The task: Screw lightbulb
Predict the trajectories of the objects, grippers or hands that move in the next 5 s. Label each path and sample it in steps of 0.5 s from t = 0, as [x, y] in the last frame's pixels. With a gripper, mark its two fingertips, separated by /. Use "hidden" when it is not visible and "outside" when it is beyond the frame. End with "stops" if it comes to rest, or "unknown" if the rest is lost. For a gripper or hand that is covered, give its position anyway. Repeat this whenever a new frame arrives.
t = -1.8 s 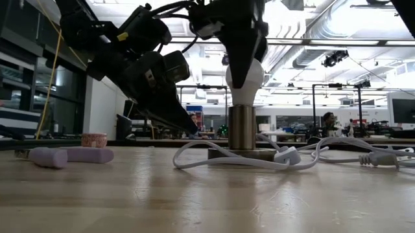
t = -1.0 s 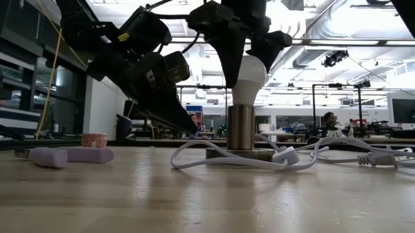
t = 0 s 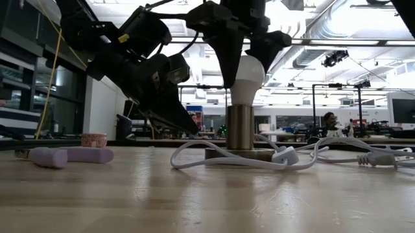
robot's right gripper: [228, 93]/[252, 95] [220, 93]/[251, 97] [225, 73]/[240, 85] [222, 34]/[208, 50] [254, 42]/[226, 55] [249, 44]/[218, 57] [254, 55]/[222, 68] [265, 72]/[233, 84] [250, 73]/[222, 82] [254, 72]/[225, 83] [252, 72]/[228, 81]

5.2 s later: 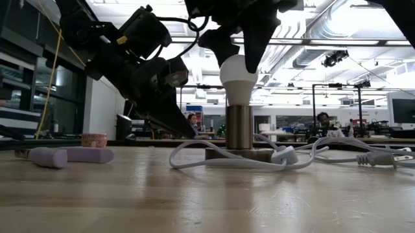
white light bulb: [239, 83] [237, 83] [237, 83] [232, 82] [235, 82] [234, 81] [230, 79] [226, 78] [224, 78] [221, 78] [225, 82]
metal lamp base with socket: [240, 138] [238, 138] [237, 138] [237, 138] [237, 138] [235, 139] [228, 139] [224, 139] [223, 139] [222, 139] [226, 138]
white power cord with switch and plug: [290, 155] [289, 155] [289, 155] [288, 155] [289, 155] [285, 156] [273, 159] [265, 161] [264, 161] [263, 161] [267, 160]
robot's left gripper: [194, 136]/[194, 136] [205, 132]/[205, 132] [221, 140]/[221, 140] [220, 147]/[220, 147] [221, 146]/[221, 146] [221, 146]/[221, 146] [221, 146]/[221, 146] [221, 146]/[221, 146] [221, 146]/[221, 146] [222, 146]/[222, 146] [222, 139]/[222, 139]
robot's right gripper: [250, 72]/[228, 81] [248, 72]/[227, 81] [247, 72]/[227, 81] [234, 71]/[222, 81] [232, 69]/[228, 78] [227, 70]/[241, 79] [217, 71]/[252, 76] [206, 69]/[244, 73] [207, 68]/[245, 72] [197, 62]/[242, 71] [224, 51]/[263, 59]

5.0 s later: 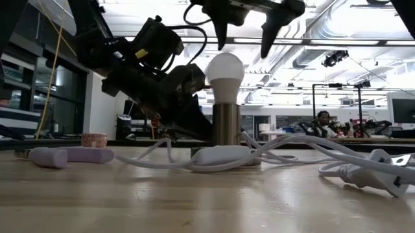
robot's left gripper: [222, 139]/[222, 139] [194, 119]/[194, 119] [176, 6]/[176, 6] outside outside outside outside [217, 37]/[211, 11] [196, 80]/[191, 63] [200, 124]/[200, 124] [211, 148]/[211, 148]
robot's right gripper: [224, 51]/[263, 59] [240, 33]/[259, 46] outside outside outside outside outside outside outside outside/[252, 11] [213, 9]/[249, 32]

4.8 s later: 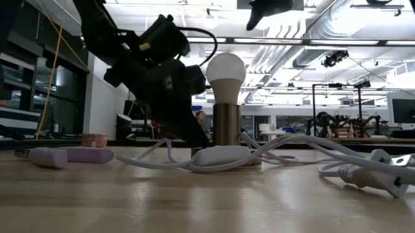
white light bulb: [226, 82] [231, 81] [233, 81] [235, 81] [237, 81] [236, 80] [235, 81] [235, 81] [235, 82] stops
metal lamp base with socket: [226, 138] [231, 138] stops
robot's left gripper: [207, 144]/[207, 144] [213, 148]/[213, 148] stops
robot's right gripper: [227, 2]/[249, 30] [226, 46]/[267, 53] [212, 58]/[253, 64] [217, 69]/[257, 74] [224, 67]/[249, 76] [243, 62]/[230, 74] [243, 65]/[222, 73] [249, 62]/[224, 71] [247, 66]/[222, 73] [255, 65]/[225, 74] [244, 26]/[218, 45]

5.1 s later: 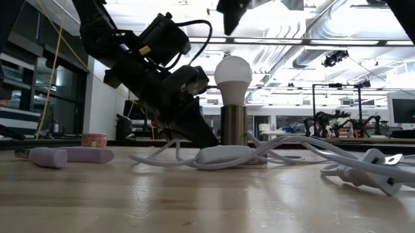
white light bulb: [233, 83] [233, 83] [233, 83] [233, 83] [233, 83] [233, 83] [232, 83] [233, 81] [226, 77] [271, 124] [351, 135]
metal lamp base with socket: [233, 138] [233, 138] [233, 138] [233, 138] [233, 138] [233, 138] [233, 138] [235, 138] [231, 133] [233, 138] [221, 138]
white power cord with switch and plug: [272, 159] [272, 159] [272, 159] [272, 159] [272, 159] [271, 159] [270, 159] [270, 160] [273, 157] [272, 159] [262, 159]
robot's left gripper: [213, 150]/[213, 150] [213, 150]/[213, 150] [212, 150]/[212, 150] [213, 150]/[213, 150] [213, 150]/[213, 150] [213, 150]/[213, 150] [211, 151]/[211, 151] [208, 153]/[208, 153] [212, 150]/[212, 150] [212, 150]/[212, 150] [204, 145]/[204, 145]
robot's right gripper: [243, 9]/[225, 36] outside/[249, 30] [215, 16]/[251, 40] [222, 66]/[249, 76] [222, 72]/[245, 80] [229, 73]/[241, 80] [235, 70]/[238, 79] [251, 71]/[226, 77] [237, 66]/[219, 72] [238, 50]/[213, 59] outside/[270, 18]

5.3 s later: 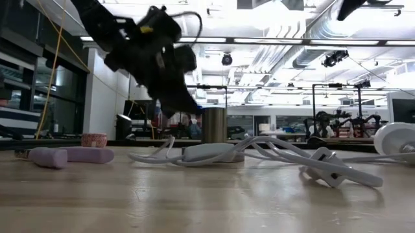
robot's left gripper: [200, 117]/[200, 117] [206, 32]/[206, 32] [142, 23]/[142, 23] [129, 54]/[129, 54] [139, 47]/[139, 47] [135, 44]/[135, 44] [106, 62]/[106, 62] [102, 50]/[102, 50] stops
robot's right gripper: outside/[335, 21] outside/[339, 28] outside/[281, 16] outside/[299, 8] outside/[304, 27] [318, 108]/[312, 119] [330, 56]/[316, 82] [334, 32]/[318, 63] [334, 37]/[318, 67] stops

